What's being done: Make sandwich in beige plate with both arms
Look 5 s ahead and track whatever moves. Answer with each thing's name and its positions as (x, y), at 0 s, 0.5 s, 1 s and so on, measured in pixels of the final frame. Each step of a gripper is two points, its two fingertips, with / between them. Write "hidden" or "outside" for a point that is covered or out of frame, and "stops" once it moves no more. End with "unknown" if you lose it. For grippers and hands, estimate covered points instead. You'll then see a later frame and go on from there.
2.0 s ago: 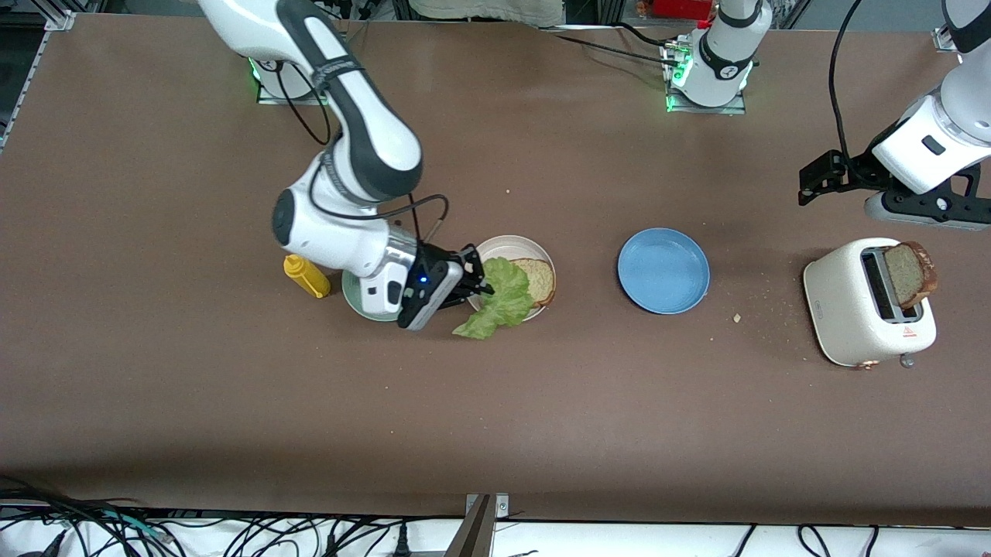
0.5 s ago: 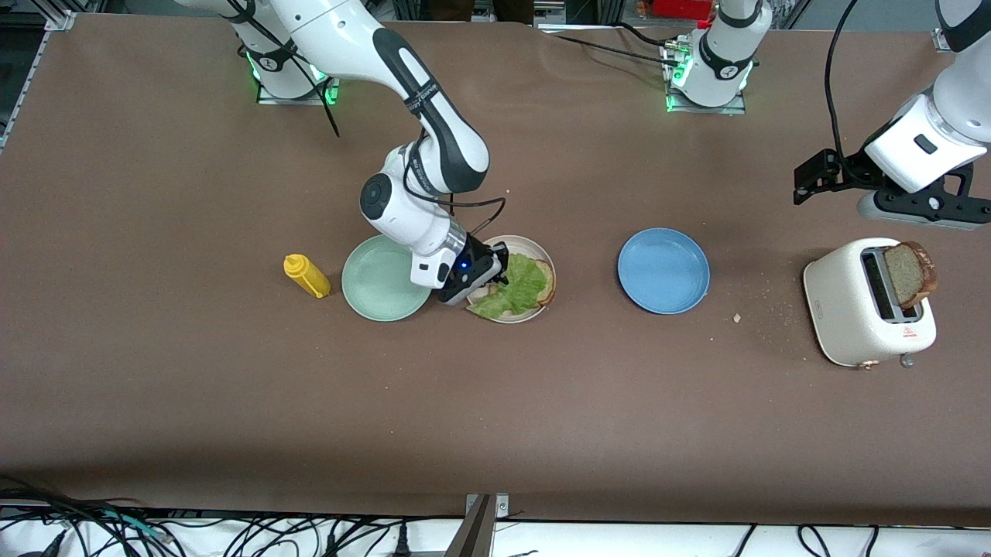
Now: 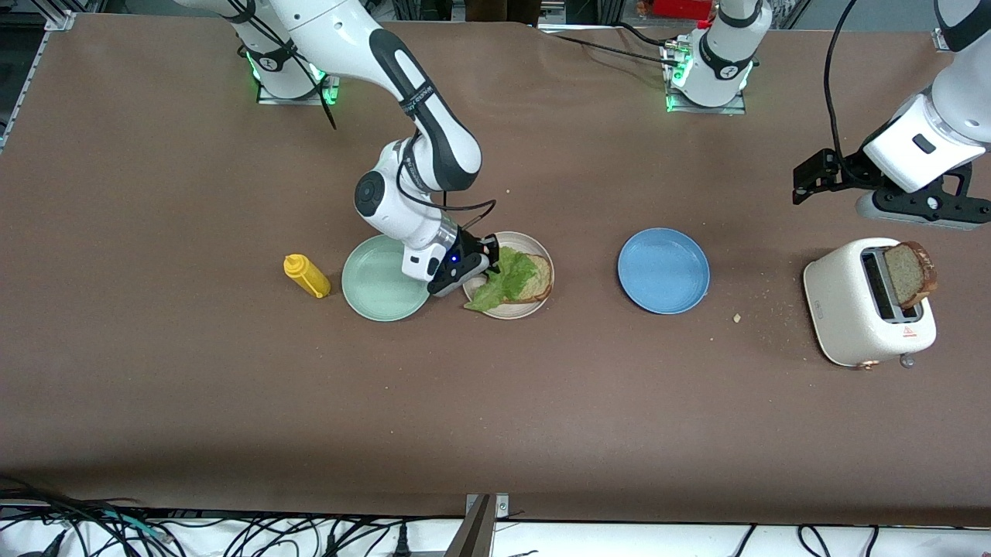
toasted bread slice: (909, 274) (909, 274) (909, 274) (909, 274) (909, 274) (909, 274) (907, 274) (902, 271) (838, 267) (698, 258) (588, 252)
robot's left gripper: (797, 198)/(858, 207) (802, 200)/(863, 208) (803, 202)/(864, 209) (836, 231)/(896, 232) (899, 266)/(958, 261) (888, 280)/(940, 276) (899, 266)/(915, 264) (931, 250)/(936, 250) (870, 247)/(875, 248) (705, 237)/(709, 238) (595, 240)/(598, 241)
robot's right gripper: (491, 273)/(496, 270) (480, 271)/(510, 253) (428, 271)/(463, 247) (338, 291)/(371, 258) (208, 250)/(254, 224) (122, 192)/(185, 181) (82, 188)/(147, 189) (92, 198)/(157, 202) (97, 190)/(157, 194) (94, 189)/(155, 193) (76, 187)/(139, 193)

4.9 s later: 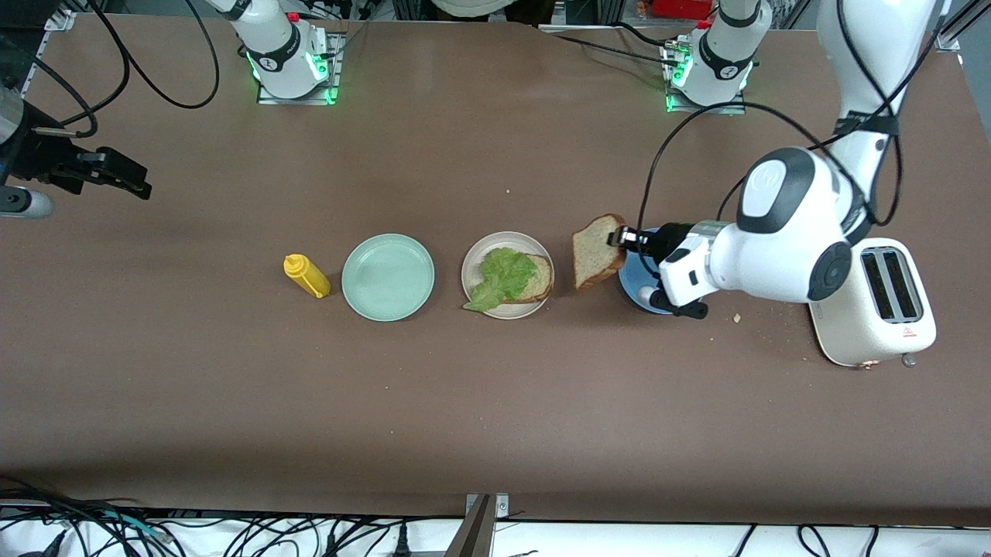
toasted bread slice: (598, 251) (556, 257) (515, 264) (498, 270) stops
robot's left gripper: (612, 237)/(615, 238) (536, 252)/(539, 253) (509, 257)/(511, 258) (512, 258)/(515, 261) (518, 253)/(534, 269) (557, 259)/(577, 282) (616, 254)/(640, 282) (668, 244)/(709, 271) (759, 215)/(820, 233) (799, 197)/(862, 206) (784, 189)/(845, 196)
robot's right gripper: (84, 189)/(147, 194) (64, 182)/(128, 188) (60, 182)/(125, 188) (68, 189)/(133, 194) (69, 190)/(135, 194) (71, 190)/(136, 194) (76, 191)/(142, 194) stops

